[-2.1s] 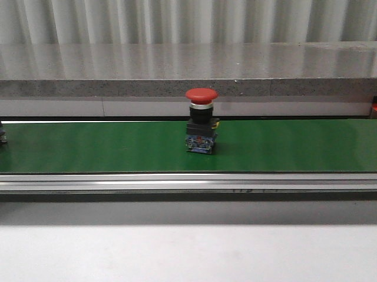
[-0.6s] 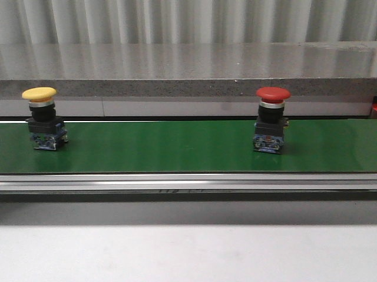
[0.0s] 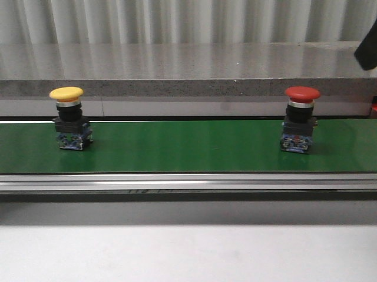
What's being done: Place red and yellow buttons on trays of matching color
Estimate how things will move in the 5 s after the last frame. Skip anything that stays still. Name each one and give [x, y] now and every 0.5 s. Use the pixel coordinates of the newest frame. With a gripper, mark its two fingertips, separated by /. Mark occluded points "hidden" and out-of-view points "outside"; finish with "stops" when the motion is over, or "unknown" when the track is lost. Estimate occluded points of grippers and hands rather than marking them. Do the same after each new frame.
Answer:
red mushroom push button: [300, 120] [316, 115] [332, 109] hidden hidden hidden hidden hidden hidden hidden hidden
yellow mushroom push button: [71, 119] [93, 118] [115, 118] [137, 118] [158, 118] [180, 118] [203, 118] [225, 118] [247, 117] [269, 117] [292, 117]
robot's right gripper: [372, 54]/outside [314, 101]/[355, 105] [314, 105]/[338, 108] outside outside outside outside outside outside outside outside

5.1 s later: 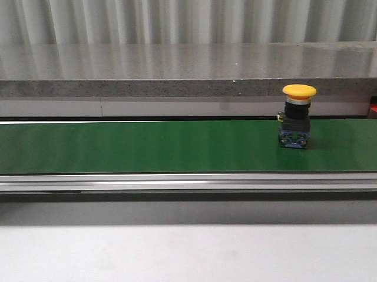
yellow mushroom push button: [296, 117] [321, 116] [344, 116] [363, 114] [375, 109] hidden hidden hidden hidden hidden hidden
robot's right gripper: outside outside [344, 104]/[370, 104] [341, 106]/[357, 107] outside outside stops

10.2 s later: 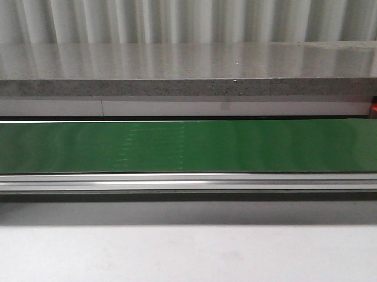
red mushroom push button: hidden hidden hidden hidden hidden hidden hidden [1, 128] [3, 122] [15, 118] [36, 118]

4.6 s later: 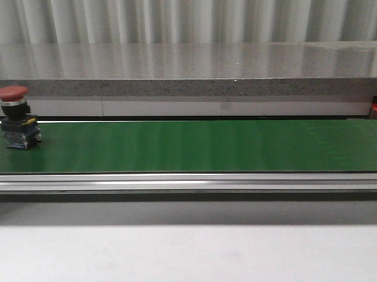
red mushroom push button: [18, 118] [40, 118] [62, 117] [85, 117] [108, 116] [130, 116] [151, 116] [173, 116] [193, 116] [216, 116] [239, 116]
yellow mushroom push button: hidden hidden hidden hidden hidden hidden hidden hidden [1, 129] [8, 122] [26, 119]

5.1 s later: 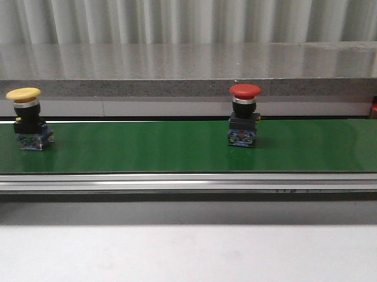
red mushroom push button: [244, 116] [266, 115] [289, 115] [312, 115] [335, 115] [366, 85] hidden hidden hidden hidden hidden
yellow mushroom push button: [30, 119] [52, 119] [73, 119] [96, 119] [118, 118] [140, 118] [162, 118] [184, 118] [207, 118] [230, 117] [253, 117]
robot's right gripper: outside outside outside [327, 83]/[371, 87] [304, 103]/[341, 104] [331, 85]/[352, 88] outside outside outside outside outside

